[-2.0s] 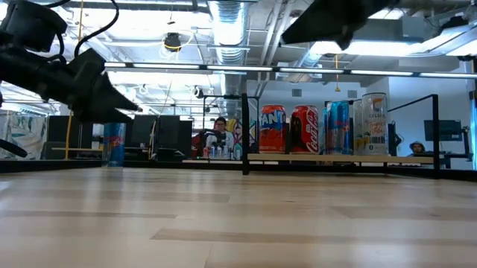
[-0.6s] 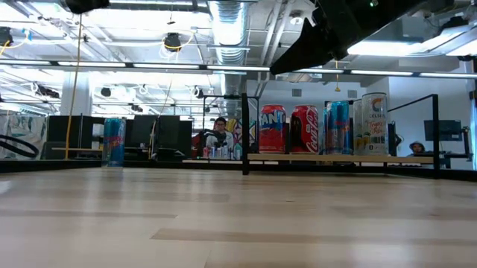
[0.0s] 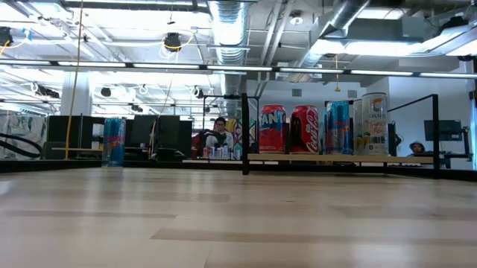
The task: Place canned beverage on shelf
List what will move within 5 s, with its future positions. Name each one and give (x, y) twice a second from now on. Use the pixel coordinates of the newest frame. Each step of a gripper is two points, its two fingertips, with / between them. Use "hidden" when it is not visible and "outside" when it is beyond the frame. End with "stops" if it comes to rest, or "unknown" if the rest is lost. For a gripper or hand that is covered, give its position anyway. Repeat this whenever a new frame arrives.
red Fanta can: hidden hidden hidden hidden hidden (473, 116) (369, 129) (343, 136) (343, 140) (343, 144) (343, 144)
robot's left gripper: outside (150, 0)/outside outside outside outside (164, 5)/outside (161, 19)/outside (161, 23)/(132, 4) (161, 24)/(132, 3) (211, 37)/(198, 16) (301, 64)/(303, 50)
robot's right gripper: outside outside outside outside outside outside (341, 117)/(355, 123) (329, 119)/(346, 127) (324, 119)/(341, 126) (339, 47)/(351, 62) (367, 27)/(381, 43)

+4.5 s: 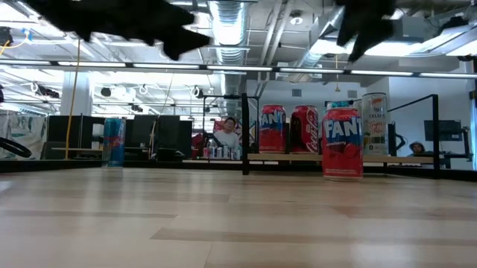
red Fanta can: (343, 144) (343, 144) (343, 144) (342, 144) (342, 144) (335, 124) (317, 111) (293, 111) (280, 116) (276, 121) (276, 122)
robot's left gripper: (211, 37)/(198, 16) (301, 64)/(303, 50) (350, 96)/(361, 86) (346, 113)/(359, 108) (343, 122)/(354, 119) (340, 101)/(350, 95) (311, 74)/(319, 66) (291, 85)/(298, 80) (283, 98)/(291, 96) (280, 102)/(289, 101) (279, 102)/(288, 102)
robot's right gripper: (339, 47)/(351, 62) (367, 27)/(381, 43) (375, 17)/(386, 36) (374, 20)/(386, 37) (375, 21)/(386, 38) (375, 22)/(386, 38) (375, 23)/(386, 39) (376, 23)/(386, 38) (369, 29)/(382, 42) stops

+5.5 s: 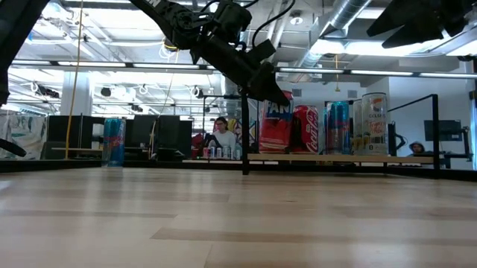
robot's left gripper: (279, 102)/(288, 102) (279, 102)/(288, 102) (277, 103)/(286, 105) (275, 104)/(286, 105) (276, 100)/(286, 103) (269, 46)/(277, 42) (200, 22)/(202, 11) (157, 20)/(157, 10) (154, 13)/(153, 1) stops
robot's right gripper: (368, 33)/(382, 45) (368, 32)/(382, 45) (368, 32)/(382, 44) (368, 32)/(382, 45) (369, 35)/(383, 47) (361, 29)/(376, 45) (297, 68)/(310, 73) (269, 115)/(269, 115) (268, 121)/(268, 121) stops

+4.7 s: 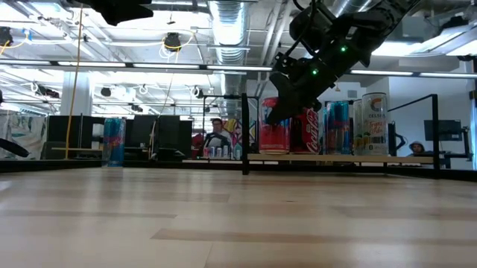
robot's left gripper: (154, 14)/(153, 2) (154, 14)/(153, 2) (148, 10)/outside outside outside outside outside outside outside outside outside
robot's right gripper: (268, 121)/(269, 121) (268, 120)/(268, 120) (288, 25)/(288, 25) (307, 0)/(307, 1) outside outside (290, 17)/(290, 18) (291, 4)/(291, 5) (291, 3)/(291, 4) (290, 0)/(290, 1) outside/(290, 0)

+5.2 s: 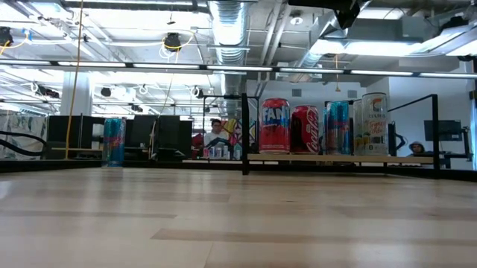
red and black Coca-Cola can: hidden hidden hidden hidden hidden hidden hidden hidden (140, 87) (199, 122) (217, 133)
robot's left gripper: outside outside outside outside outside outside outside outside (166, 66)/(134, 45) (225, 90)/(198, 74) (240, 111)/(211, 96)
robot's right gripper: outside/(290, 0) (288, 2)/(288, 3) (288, 2)/(288, 2) (288, 1)/(288, 2) outside outside outside outside outside outside outside

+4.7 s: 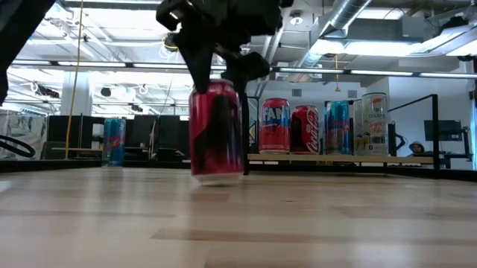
robot's left gripper: (235, 103)/(208, 89) (243, 112)/(215, 97) (245, 113)/(217, 99) (249, 112)/(216, 99) (249, 62)/(219, 44) (192, 10)/outside outside outside (134, 45)/(122, 27) (136, 66)/(124, 50) (135, 85)/(122, 74)
robot's right gripper: outside outside outside outside outside outside outside (231, 18)/(231, 19) (260, 6)/(260, 7) (236, 17)/(240, 29) (232, 18)/(243, 46)

